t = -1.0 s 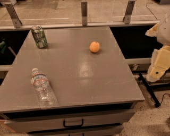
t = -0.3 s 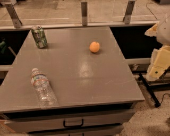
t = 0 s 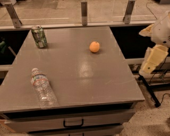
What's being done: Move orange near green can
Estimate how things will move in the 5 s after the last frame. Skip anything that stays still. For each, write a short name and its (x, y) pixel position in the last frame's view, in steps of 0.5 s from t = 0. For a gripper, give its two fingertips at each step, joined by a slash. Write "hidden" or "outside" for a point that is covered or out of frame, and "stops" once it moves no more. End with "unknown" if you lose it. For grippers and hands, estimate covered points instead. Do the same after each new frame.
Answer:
orange: (95, 47) (95, 47) (95, 47) (95, 47) (95, 47) (96, 45) (97, 43) (95, 42) (91, 41) (79, 41) (66, 41)
robot gripper: (142, 73)/(140, 33) (122, 65)/(122, 34) (106, 60)/(109, 34) (97, 58)/(102, 36) (90, 58)/(95, 40) (91, 51)/(94, 38) (92, 44)/(93, 37) (89, 43)/(91, 37) (85, 42)/(86, 36) (72, 42)/(74, 35) (60, 42)/(62, 35)

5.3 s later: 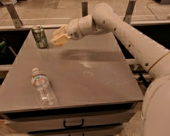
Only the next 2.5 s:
orange: (58, 41) (56, 40) (52, 40) (49, 42) (49, 45) (48, 45)
robot gripper: (52, 41)/(54, 34) (50, 40)/(52, 33) (46, 40)/(49, 33) (43, 42)/(48, 33) (41, 47)/(53, 29) (47, 48)/(62, 27)

